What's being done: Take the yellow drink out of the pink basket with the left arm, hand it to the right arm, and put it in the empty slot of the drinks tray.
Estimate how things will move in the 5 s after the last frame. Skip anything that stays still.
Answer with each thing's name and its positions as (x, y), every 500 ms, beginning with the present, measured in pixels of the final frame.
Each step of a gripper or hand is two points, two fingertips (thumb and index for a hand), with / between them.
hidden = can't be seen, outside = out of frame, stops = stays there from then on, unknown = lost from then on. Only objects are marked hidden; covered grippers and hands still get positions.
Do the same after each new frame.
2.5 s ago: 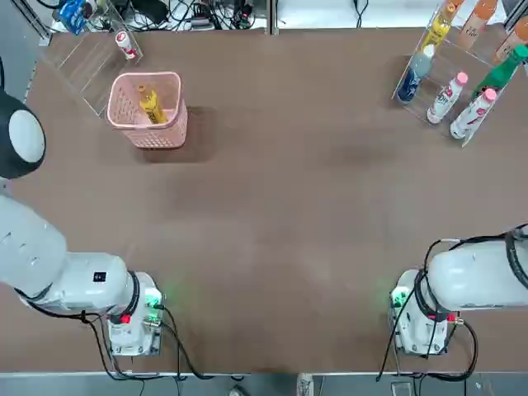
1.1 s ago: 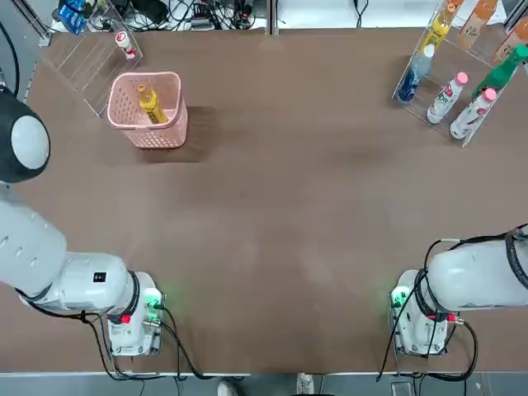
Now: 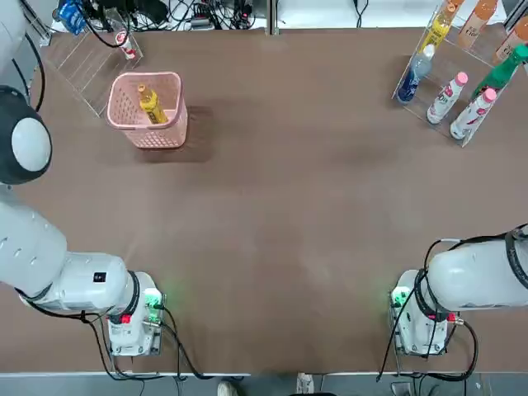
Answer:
left gripper: (108, 31)/(134, 23) (116, 43)/(143, 36) (120, 52)/(146, 45) (129, 65)/(154, 59) (133, 77)/(158, 70) (136, 85)/(159, 79) (136, 90)/(159, 84) (135, 92)/(157, 86) (134, 93)/(156, 87) stops
human hand: outside outside (306, 369)/(316, 380) (271, 385)/(286, 382) outside outside outside outside outside outside outside

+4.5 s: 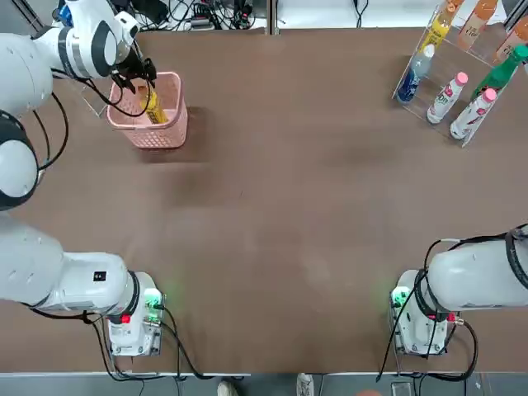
yellow drink bottle: (153, 111) (153, 111) (153, 111) (153, 111) (153, 110) (153, 107) (153, 104) (149, 87) (144, 70) (139, 56) (145, 42)
left gripper: (134, 93)/(154, 88) (135, 94)/(153, 89) (137, 94)/(152, 90) (138, 94)/(149, 90) (138, 93)/(148, 89) (138, 90)/(148, 86) (138, 87)/(148, 83) (132, 68)/(143, 64) (125, 49)/(137, 45) (119, 31)/(131, 27) (124, 14)/(136, 9)

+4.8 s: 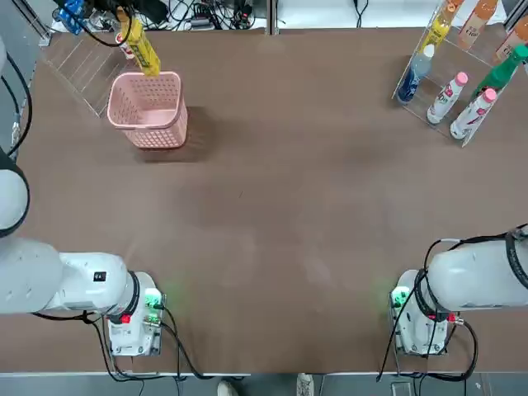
yellow drink bottle: (139, 45) (154, 36) (171, 43) (187, 49) (204, 55) (218, 69) (231, 79) (241, 86) (248, 91) (253, 95) (261, 102)
left gripper: (118, 18)/(130, 14) (133, 7)/(145, 2) (152, 13)/(164, 9) (170, 19)/(183, 16) (189, 26)/(201, 22) (207, 41)/(219, 39) (222, 54)/(234, 52) (233, 62)/(245, 60) (241, 68)/(252, 66) (248, 73)/(258, 71) (256, 81)/(266, 79)

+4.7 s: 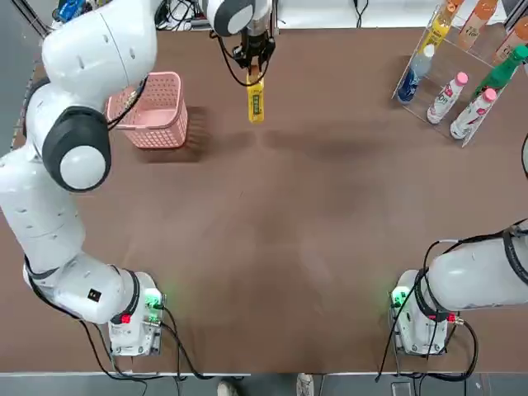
yellow drink bottle: (256, 97) (264, 106) (273, 115) stops
left gripper: (250, 75)/(261, 73) (259, 85)/(269, 84) (269, 95)/(278, 94) (271, 97)/(280, 96) (269, 97)/(281, 94) (266, 95)/(284, 90) (256, 79)/(279, 72) outside outside outside outside
right gripper: outside outside outside outside outside (446, 4)/(480, 4) (436, 5)/(469, 4) (403, 12)/(433, 9) (356, 27)/(383, 23) (303, 62)/(329, 58) (269, 87)/(292, 83)

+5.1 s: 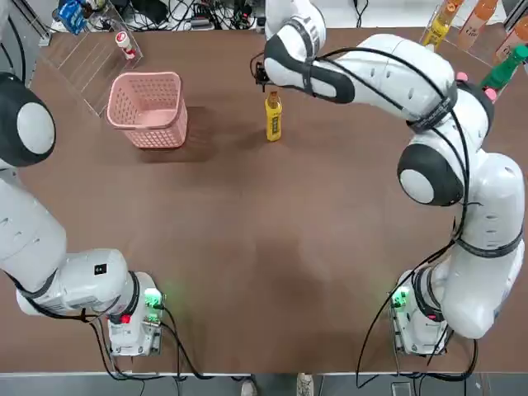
yellow drink bottle: (274, 117) (274, 117) (274, 117) (274, 117) (274, 117) (274, 117) (283, 112) (322, 87) (361, 61) (408, 47) (460, 39)
right gripper: (263, 92)/(285, 87) (264, 94)/(285, 90) (265, 97)/(284, 93) (266, 100)/(284, 97) (268, 100)/(282, 97) (269, 101)/(280, 98) (278, 94)/(288, 92) (320, 63)/(331, 62) (362, 32)/(374, 31) (414, 14)/(426, 14) (472, 5)/(485, 6)

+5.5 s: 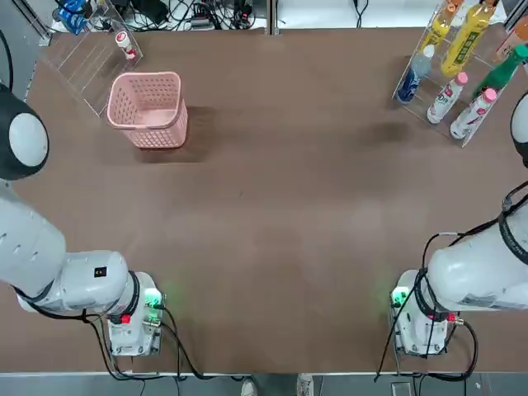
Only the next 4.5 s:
yellow drink bottle: (468, 38) (488, 32) (490, 25) (487, 24) (485, 28) (483, 32) (480, 36) (476, 37) (473, 38) (466, 46)
right gripper: (481, 3)/(494, 6) outside outside outside outside outside (493, 6)/(505, 10) (489, 8)/(501, 12) (484, 10)/(497, 14) (479, 18)/(491, 22)

